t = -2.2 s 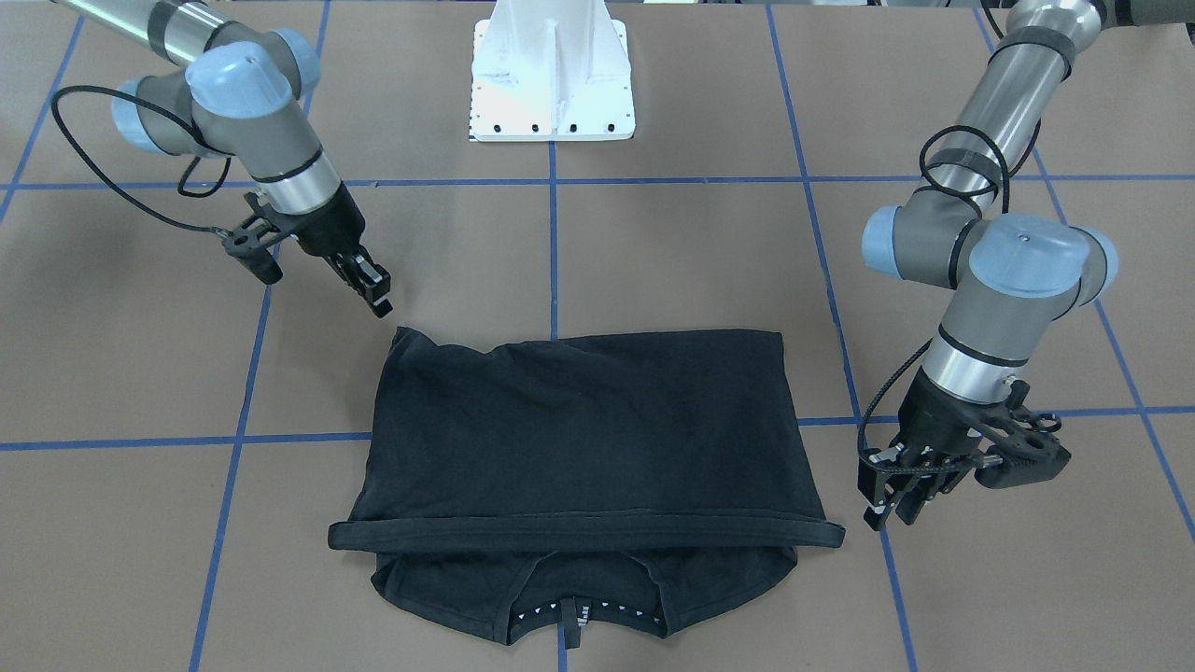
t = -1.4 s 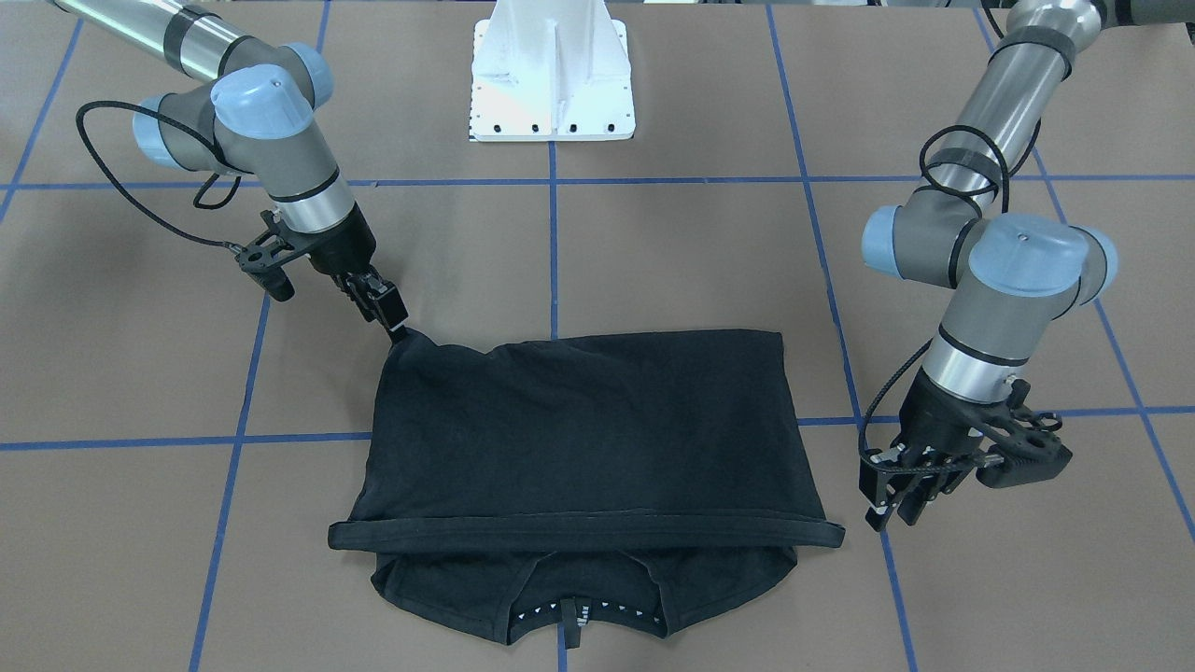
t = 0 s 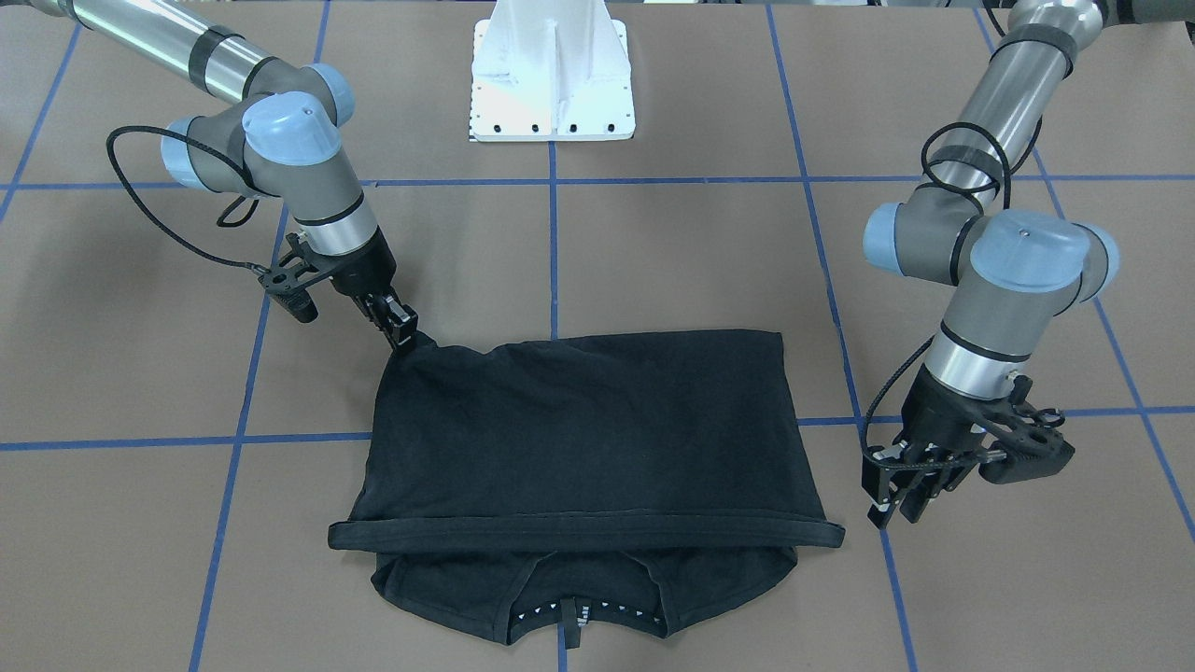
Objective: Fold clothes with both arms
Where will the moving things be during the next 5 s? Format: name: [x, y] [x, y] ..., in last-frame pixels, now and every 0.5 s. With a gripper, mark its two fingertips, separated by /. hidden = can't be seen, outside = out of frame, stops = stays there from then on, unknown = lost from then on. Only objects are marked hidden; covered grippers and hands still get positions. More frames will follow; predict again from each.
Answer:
black T-shirt: [584, 478] [547, 429] [509, 380] [483, 333] [474, 304] stops
robot's left gripper: [906, 518]/[876, 523] [905, 518]/[875, 523] [902, 517]/[872, 522] [864, 492]/[835, 495] [829, 462]/[801, 465] [784, 402]/[758, 405] [725, 317]/[701, 322] [704, 291]/[682, 299] [702, 289]/[681, 297] [698, 290]/[681, 297] [689, 294]/[689, 294]
robot's right gripper: [408, 354]/[401, 349] [394, 335]/[393, 335] [355, 232]/[355, 232] [387, 129]/[386, 129] [395, 92]/[380, 88] [406, 98]/[362, 88] [423, 174]/[381, 161] [447, 233]/[404, 214] [446, 242]/[403, 222] [438, 248]/[396, 227] [433, 248]/[391, 227]

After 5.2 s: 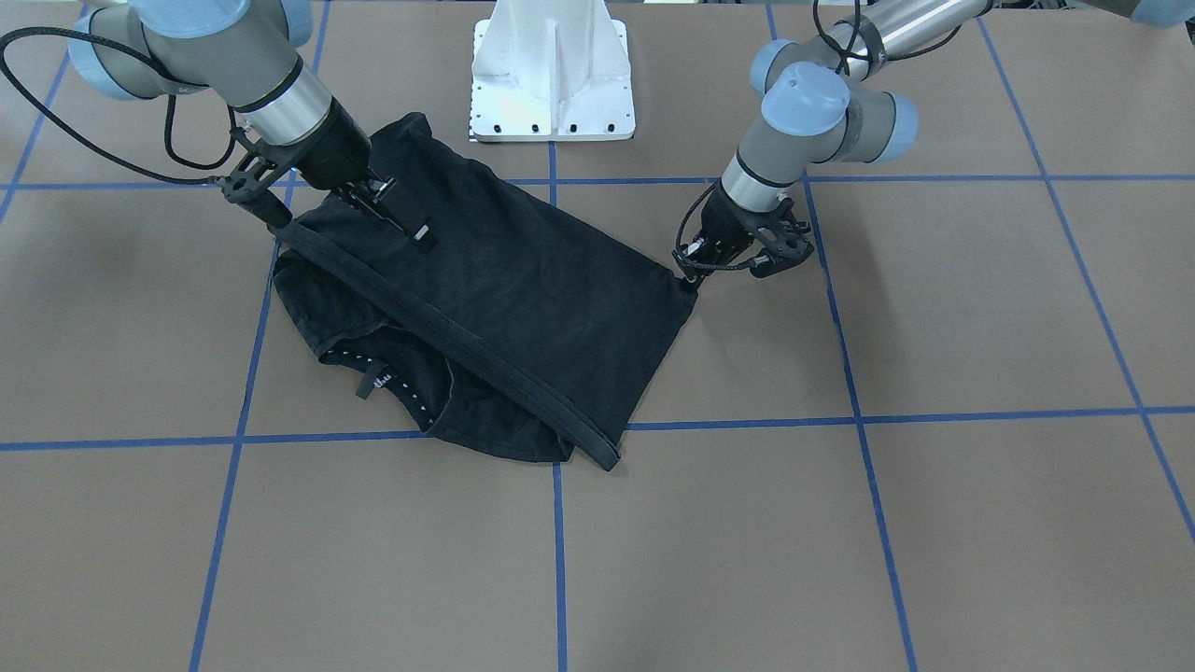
black T-shirt: [474, 304] [506, 334] [536, 363] [537, 387] [537, 410] [538, 422] stops
robot's left gripper: [686, 291]/[685, 291] [709, 315]/[709, 315] [725, 459]/[725, 459] [660, 576]/[659, 576] [657, 601]/[647, 603] [753, 560]/[715, 567] [812, 482]/[778, 484] [829, 461]/[796, 462] [840, 452]/[807, 454] [843, 432]/[811, 432] [842, 431]/[810, 431]
robot's right gripper: [431, 249]/[389, 228] [424, 252]/[382, 230] [413, 253]/[373, 230] [411, 253]/[370, 231] [406, 266]/[367, 243] [430, 284]/[390, 262] [496, 254]/[443, 244] [505, 219]/[458, 227] [522, 209]/[490, 217] [514, 216]/[486, 223] [501, 216]/[484, 220]

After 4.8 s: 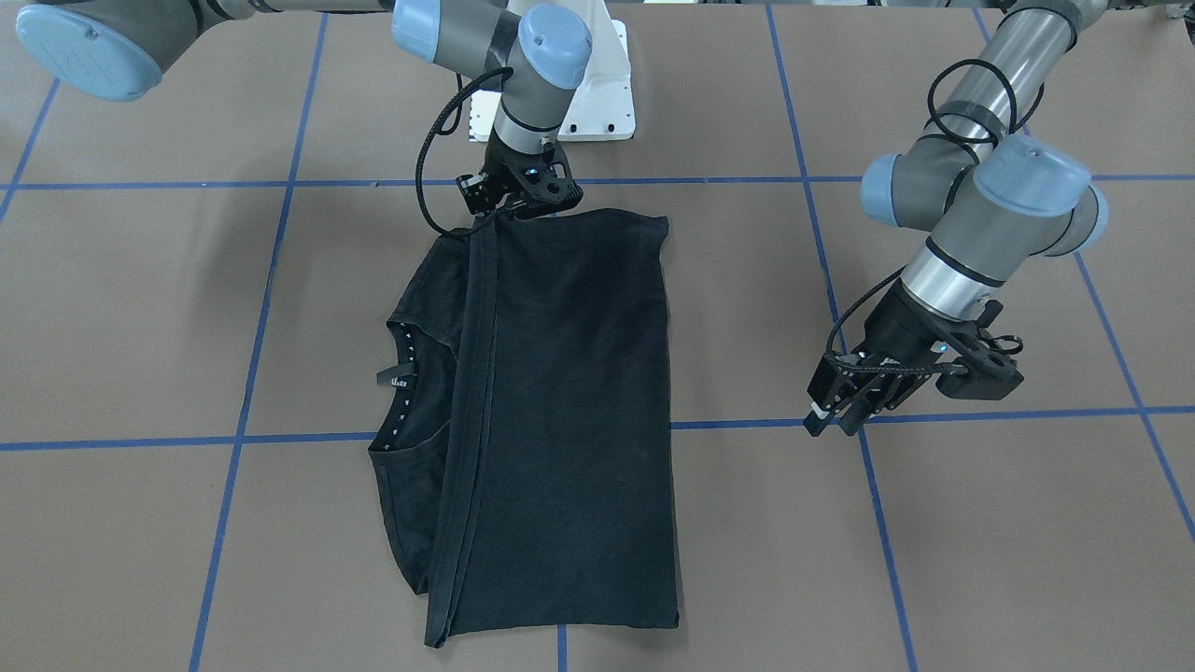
black T-shirt: [538, 422] [538, 422] [538, 422] [538, 421] [538, 420] [533, 412] [524, 396] stops
robot's right gripper: [506, 217]/[481, 223] [501, 214]/[486, 218] [502, 211]/[485, 216] [496, 212]/[481, 216] [483, 213]/[481, 213] [429, 191]/[428, 191] [432, 202]/[428, 202] [451, 220]/[409, 207] [450, 237]/[414, 216] [453, 233]/[423, 211] [452, 231]/[429, 213]

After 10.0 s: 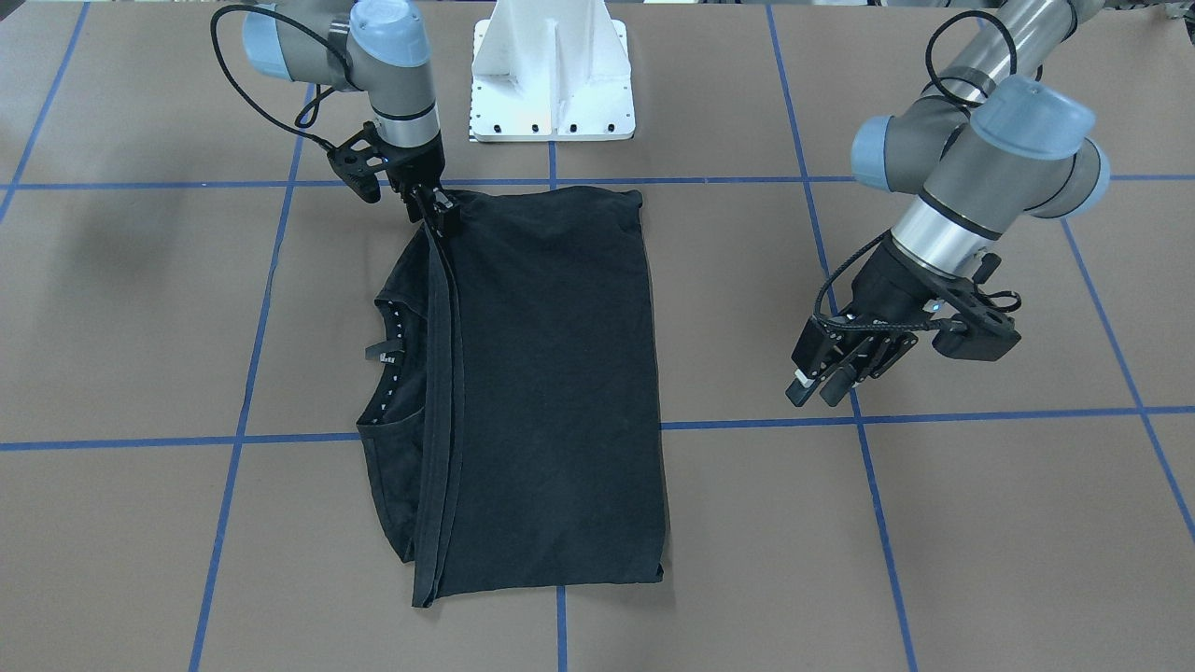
robot's left gripper: [825, 402]/[793, 402] [824, 401]/[793, 401] [824, 400]/[793, 400] [823, 398]/[792, 397] [811, 382]/[781, 383] [718, 288]/[694, 289] [667, 228]/[644, 233] [654, 210]/[631, 217] [647, 201]/[625, 207] [637, 197]/[625, 201] [630, 197]/[629, 198]
robot's right gripper: [442, 244]/[418, 222] [439, 242]/[422, 226] [439, 240]/[426, 227] [433, 237]/[430, 234] [431, 226]/[429, 224] stops

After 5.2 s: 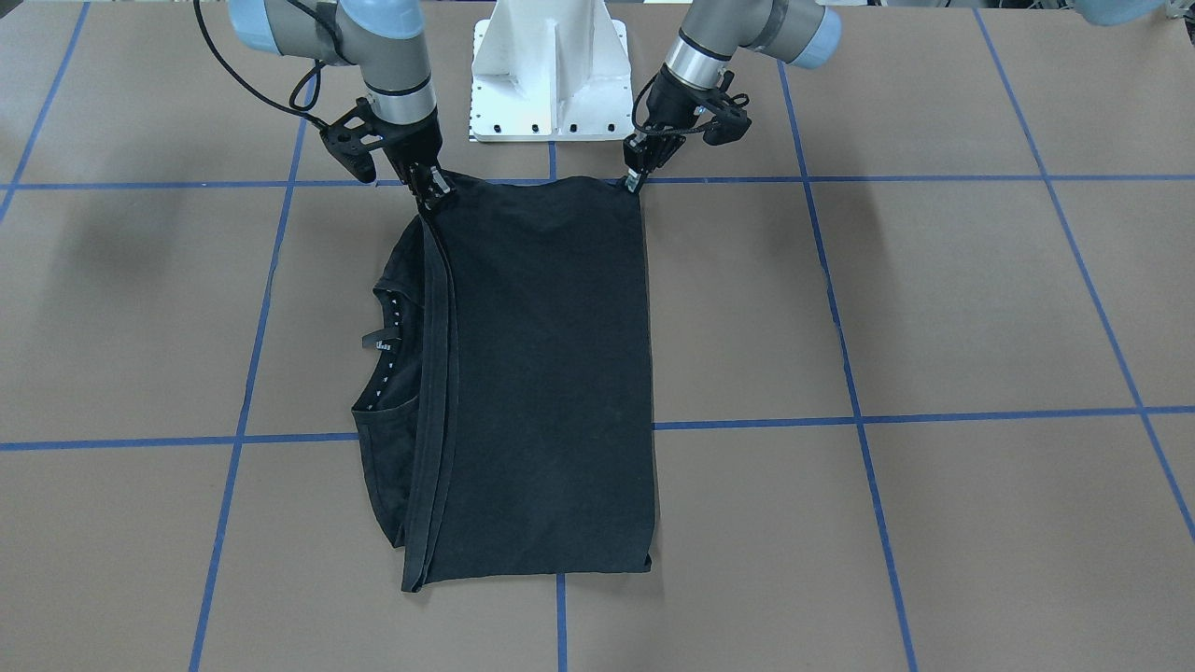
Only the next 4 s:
black T-shirt: [517, 383] [519, 357] [520, 331] [519, 353] [516, 390] [513, 418] stops
robot's left gripper: [626, 191]/[626, 192] [605, 123]/[605, 123] [609, 115]/[608, 115] [635, 244]/[634, 245] [668, 371]/[665, 372] [736, 472]/[710, 491] [742, 458]/[701, 480] [771, 458]/[727, 477] [820, 467]/[775, 485]
robot's right gripper: [431, 217]/[428, 214] [418, 187]/[416, 185] [403, 204]/[401, 201] [410, 314]/[408, 310] [409, 433]/[405, 429] [436, 557]/[395, 522] [440, 543]/[381, 500] [504, 427]/[466, 404] [545, 341]/[544, 340]

